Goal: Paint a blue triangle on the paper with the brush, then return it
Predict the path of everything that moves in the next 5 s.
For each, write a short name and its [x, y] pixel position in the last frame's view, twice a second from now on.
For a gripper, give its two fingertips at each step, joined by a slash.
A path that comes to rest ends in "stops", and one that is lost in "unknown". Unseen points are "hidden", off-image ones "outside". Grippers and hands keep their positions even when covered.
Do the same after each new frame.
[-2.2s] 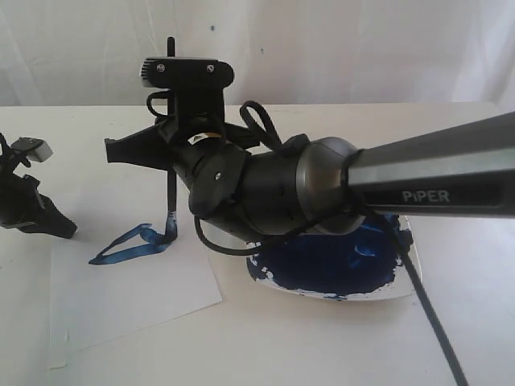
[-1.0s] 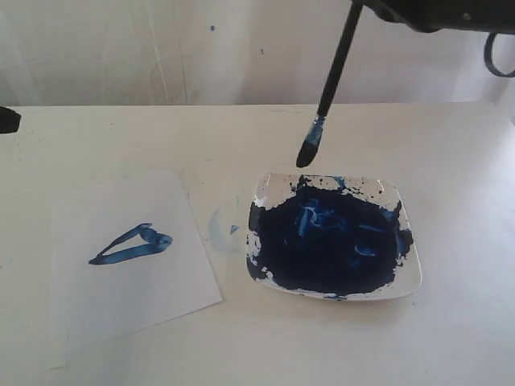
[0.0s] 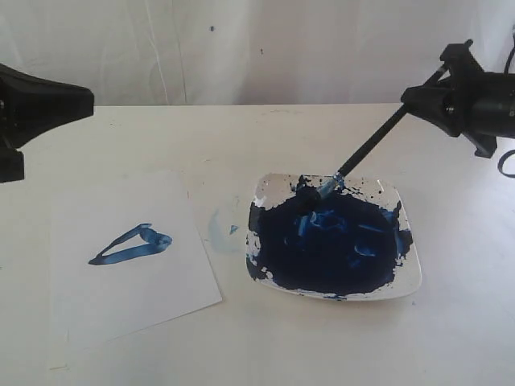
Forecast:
black paintbrush: [378, 136] [370, 182] [365, 209] stops
robot's left gripper: [94, 100]/[95, 102] [116, 110]/[118, 112] [116, 110]/[118, 112] [116, 110]/[118, 112] [96, 99]/[98, 100] [88, 100]/[91, 101] [86, 99]/[88, 100] stops
robot's right gripper: [403, 100]/[407, 107] [398, 153]/[401, 160] [389, 182]/[392, 190] [392, 176]/[404, 202] [474, 47]/[474, 47] [505, 23]/[505, 23] [447, 51]/[447, 51] outside outside outside outside

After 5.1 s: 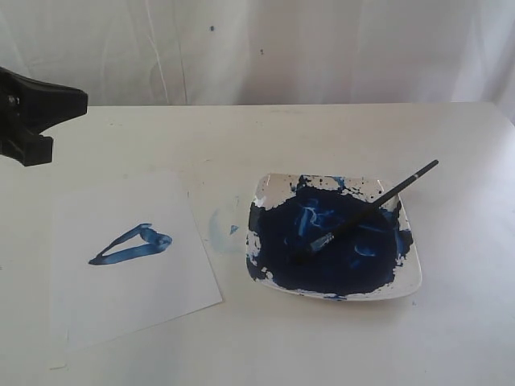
robot's left gripper: [82, 98]/[85, 99] [82, 97]/[85, 99] [82, 97]/[85, 99] [82, 97]/[85, 99] [82, 97]/[85, 99] [82, 97]/[85, 99] [68, 87]/[71, 88] outside outside outside outside

